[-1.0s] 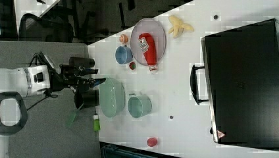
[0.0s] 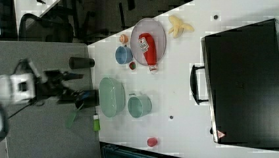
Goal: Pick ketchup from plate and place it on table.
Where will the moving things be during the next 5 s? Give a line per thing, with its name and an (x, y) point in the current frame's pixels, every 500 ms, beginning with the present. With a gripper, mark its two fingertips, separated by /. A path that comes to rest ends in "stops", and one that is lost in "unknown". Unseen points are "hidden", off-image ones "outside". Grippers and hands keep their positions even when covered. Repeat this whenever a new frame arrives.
red ketchup bottle: (148, 50) (148, 50) (148, 50) (148, 50) (149, 49) (147, 47) (143, 46) (141, 57) (139, 69) (137, 81) (157, 94)
black robot gripper: (83, 76)/(89, 94) (105, 68)/(108, 79) (128, 60)/(128, 65) (150, 52)/(147, 50) (155, 50)/(151, 49) (156, 49)/(152, 48) (151, 47)/(148, 46) (148, 60)/(147, 58) (146, 74)/(147, 71) (144, 87)/(146, 85) (164, 99)/(165, 97)

